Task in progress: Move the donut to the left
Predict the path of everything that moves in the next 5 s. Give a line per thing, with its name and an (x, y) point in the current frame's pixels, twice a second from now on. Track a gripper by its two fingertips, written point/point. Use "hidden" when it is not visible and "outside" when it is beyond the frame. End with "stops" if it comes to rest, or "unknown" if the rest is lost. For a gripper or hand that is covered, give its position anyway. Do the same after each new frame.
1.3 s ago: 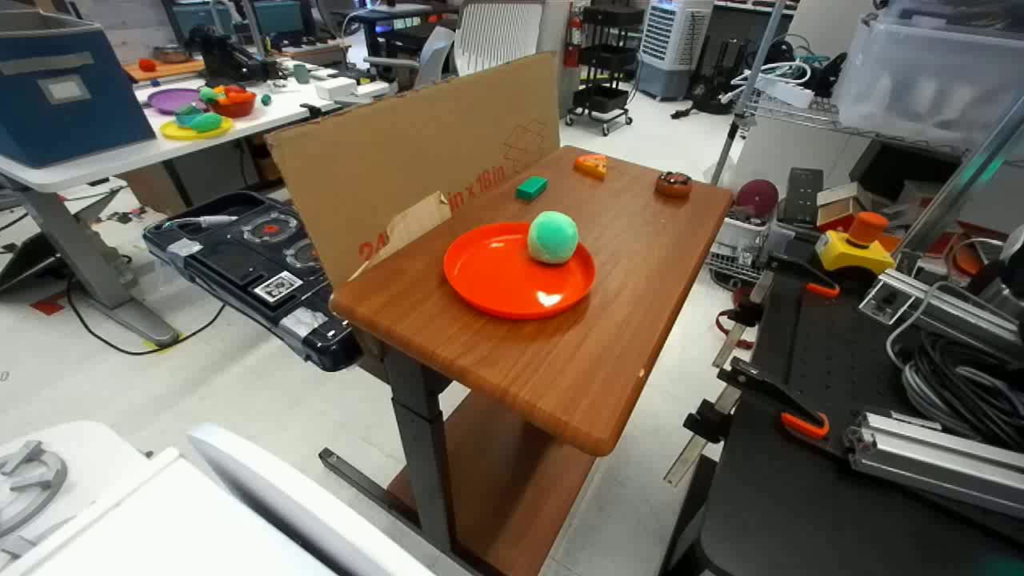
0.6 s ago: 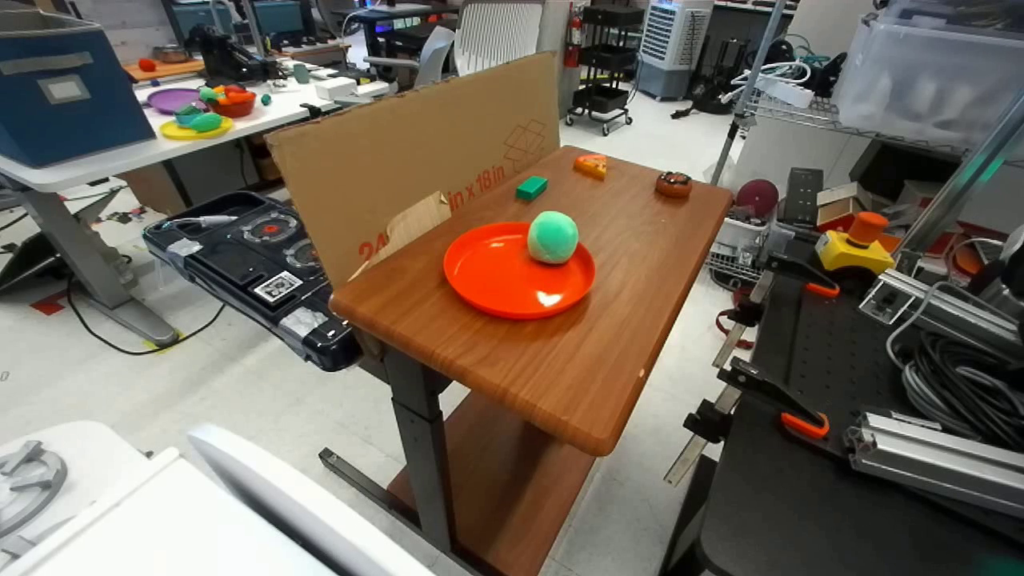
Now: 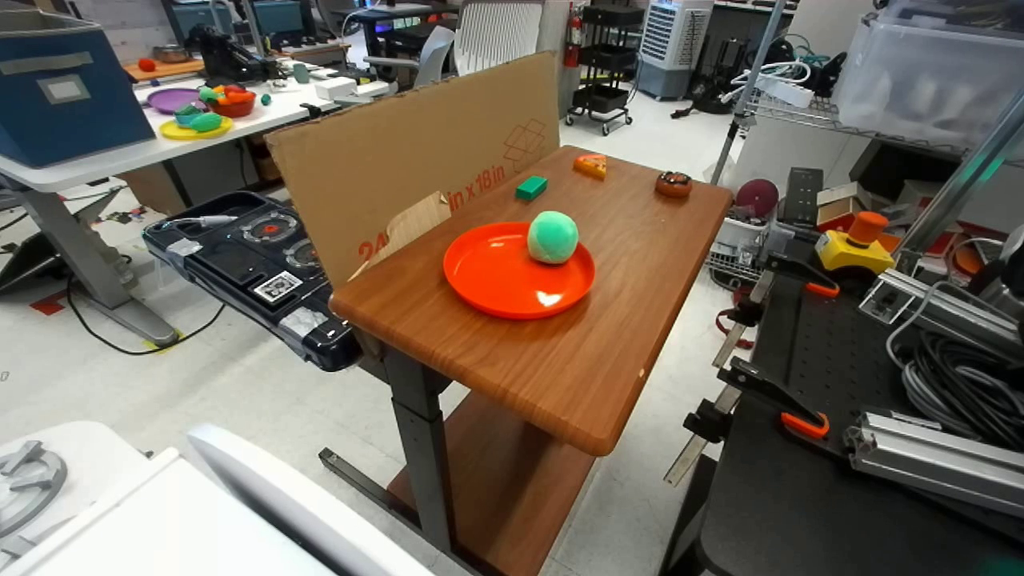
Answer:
brown toy donut: (674, 184) (674, 184) (674, 184) (674, 184) (674, 184) (673, 184) (678, 191) (685, 203) (679, 211) (673, 219) (669, 224)
gripper: outside (739, 81)/(727, 94) (704, 138)/(688, 159) (699, 159)/(684, 182) (687, 169)/(673, 192) (681, 178)/(671, 194) (683, 172)/(676, 189) (690, 202)/(690, 222) (675, 211)/(676, 234) (683, 198)/(685, 230) unknown

